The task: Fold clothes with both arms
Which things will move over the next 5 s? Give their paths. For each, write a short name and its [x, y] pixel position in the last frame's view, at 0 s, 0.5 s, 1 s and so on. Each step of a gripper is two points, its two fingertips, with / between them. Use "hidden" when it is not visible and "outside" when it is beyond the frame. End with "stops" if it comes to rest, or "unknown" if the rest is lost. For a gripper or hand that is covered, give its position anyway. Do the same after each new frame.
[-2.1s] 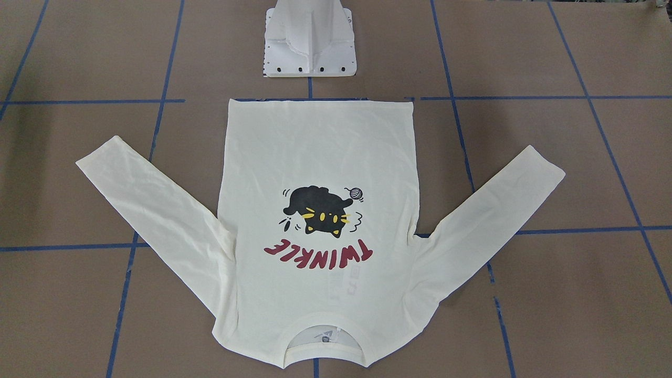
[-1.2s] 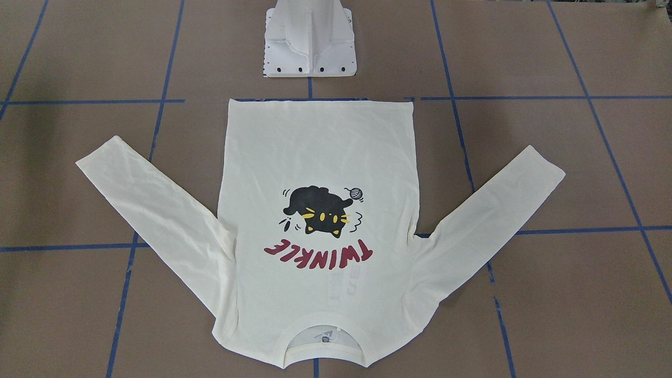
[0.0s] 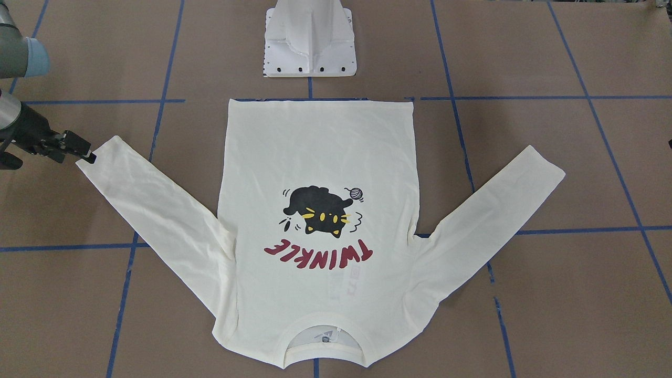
white long-sleeved shirt: [320, 230] [320, 230] [320, 230] [320, 230] [320, 230] [321, 230] [326, 231] [337, 233] [342, 233] stops
robot's left gripper: outside/[671, 147] outside/[671, 147] outside/[671, 146] outside outside outside outside outside outside/[671, 145] outside/[671, 144] [669, 161]/[629, 146]
robot's right gripper: [95, 161]/[65, 161] [98, 158]/[70, 156] [95, 159]/[77, 157] [91, 164]/[73, 161] [89, 166]/[73, 163] [84, 165]/[84, 165] [127, 163]/[127, 163] [236, 176]/[235, 176] [366, 208]/[365, 208] [409, 211]/[408, 211] [433, 208]/[409, 205]

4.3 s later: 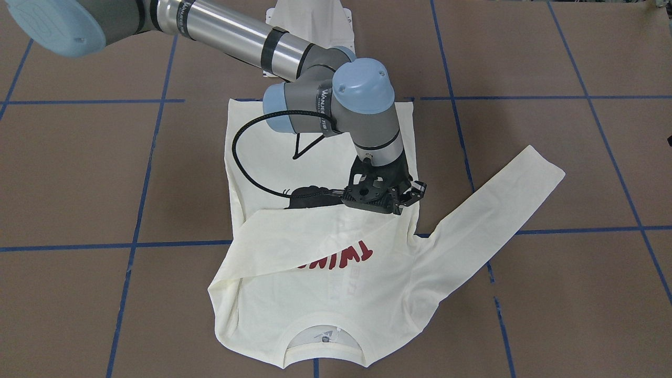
white long-sleeved shirt: [344, 233] [344, 233] [344, 233] [344, 233] [344, 233] [344, 233] [344, 233] [343, 233] [337, 233] [329, 233] [321, 232]
robot's left gripper: outside/[671, 144] outside/[660, 144] [623, 167]/[589, 156] [588, 169]/[558, 163] [576, 170]/[551, 166] [567, 171]/[546, 168] [555, 174]/[547, 172] [537, 170]/[536, 170] [469, 182]/[468, 182] [323, 194]/[322, 193] [228, 192]/[223, 191]
robot's right gripper: [398, 212]/[398, 212] [421, 211]/[413, 210] [417, 206]/[378, 201] [283, 200]/[249, 195] [220, 194]/[189, 189] [215, 193]/[183, 188] [212, 193]/[181, 188] [208, 194]/[177, 188] [159, 190]/[127, 186] [71, 183]/[38, 182] [57, 181]/[23, 179]

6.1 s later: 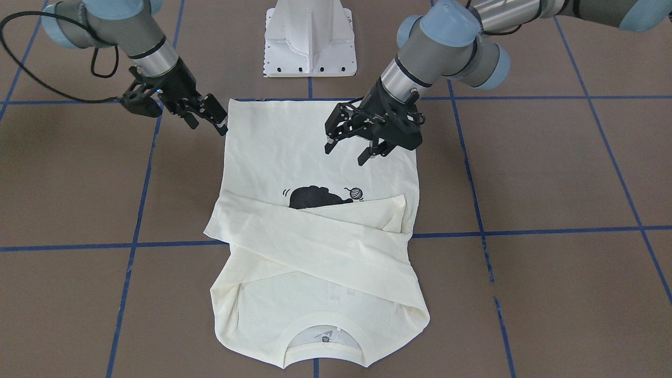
white long-sleeved shirt: [319, 232] [319, 232] [319, 232] [319, 232] [319, 231] [319, 231] [319, 231] [319, 231] [319, 231] [316, 224] [308, 208]
robot's left gripper: [357, 163]/[327, 152] [386, 161]/[356, 151] [387, 162]/[358, 152] [388, 162]/[358, 152] [409, 146]/[382, 141] [420, 112]/[398, 113] [411, 100]/[394, 103] [413, 101]/[397, 105] [411, 104]/[400, 106] [404, 103]/[404, 104] [397, 89]/[397, 89]
robot's right gripper: [224, 134]/[198, 128] [248, 105]/[225, 96] [246, 106]/[227, 97] [236, 105]/[232, 103] [236, 99]/[235, 99] [237, 95]/[236, 95] [237, 95]/[236, 95] [237, 95]/[236, 95] [237, 95]/[236, 95] [237, 95]/[236, 94] [225, 79]/[224, 79]

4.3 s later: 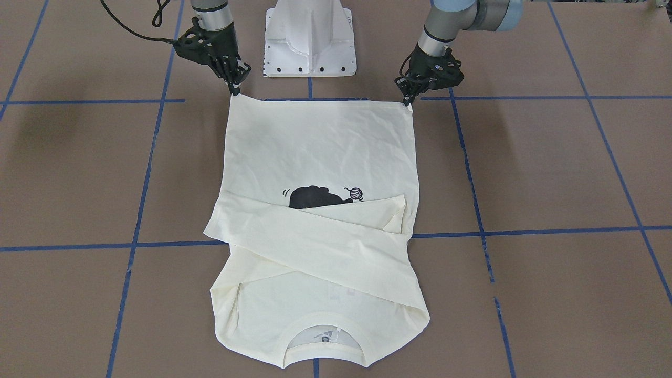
white long-sleeved shirt: [319, 231] [311, 215] [303, 199] [301, 192] [301, 219] [301, 240] [301, 245] stops
robot's left gripper: [408, 105]/[404, 106] [402, 98]/[401, 98] [390, 66]/[389, 66] [389, 66]/[388, 66] [391, 134]/[390, 134] [399, 198]/[399, 198] [409, 253]/[408, 254] [417, 269]/[415, 269] [432, 276]/[414, 279] [421, 258]/[401, 258] [424, 256]/[405, 256]
robot's right gripper: [237, 95]/[236, 95] [232, 90]/[231, 89] [216, 62]/[216, 62] [208, 76]/[207, 76] [203, 163]/[202, 163] [193, 240]/[192, 240] [191, 286]/[190, 286] [195, 295]/[191, 294] [207, 283]/[190, 277] [207, 207]/[186, 200] [214, 189]/[194, 182]

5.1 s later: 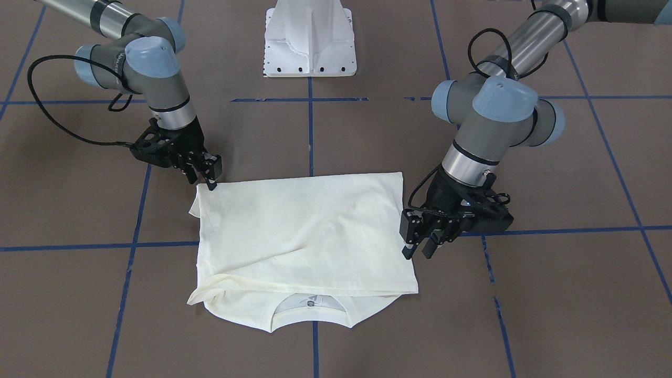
white long-sleeved shirt: [301, 247] [300, 245] [291, 228] [267, 180] [264, 168] [264, 161] [264, 161] [264, 161] [273, 176] [292, 203] [310, 230]
robot's left gripper: [425, 256]/[406, 256] [429, 255]/[410, 256] [428, 254]/[409, 254] [414, 240]/[392, 239] [395, 188]/[363, 190] [374, 153]/[350, 161] [373, 157]/[353, 165] [368, 164]/[355, 170] [379, 198]/[378, 199] [374, 281]/[373, 281] [372, 286]/[356, 290]
robot's right gripper: [213, 189]/[195, 183] [205, 189]/[201, 187] [198, 157]/[196, 157] [218, 82]/[217, 81] [234, 51]/[229, 50] [230, 65]/[209, 60] [221, 79]/[196, 73] [220, 81]/[195, 74] [218, 83]/[193, 76] [219, 86]/[194, 79] [236, 104]/[212, 96]

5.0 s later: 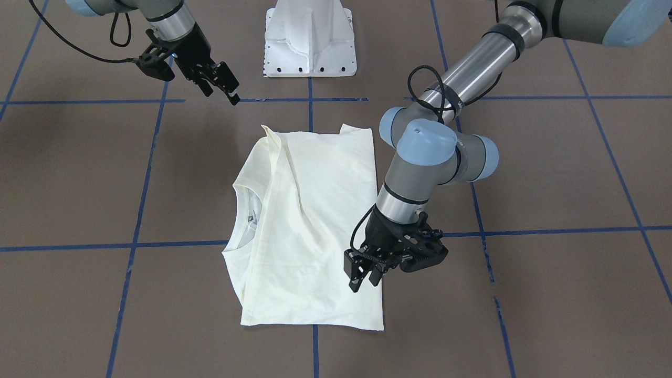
white long-sleeved shirt: [310, 230] [310, 230] [310, 230] [310, 230] [310, 230] [310, 230] [305, 223] [304, 222] stops
robot's left gripper: [372, 287]/[356, 292] [387, 250]/[369, 254] [390, 248]/[372, 252] [390, 248]/[371, 252] [388, 247]/[369, 250] [379, 239]/[361, 242] [360, 168]/[344, 170] [365, 135]/[349, 139] [365, 128]/[349, 133] [368, 129]/[353, 134] [360, 130]/[359, 130]
robot's right gripper: [236, 103]/[211, 95] [270, 130]/[242, 122] [281, 144]/[253, 135] [282, 147]/[257, 138] [274, 147]/[265, 143] [269, 141]/[268, 140] [264, 129]/[262, 129] stops

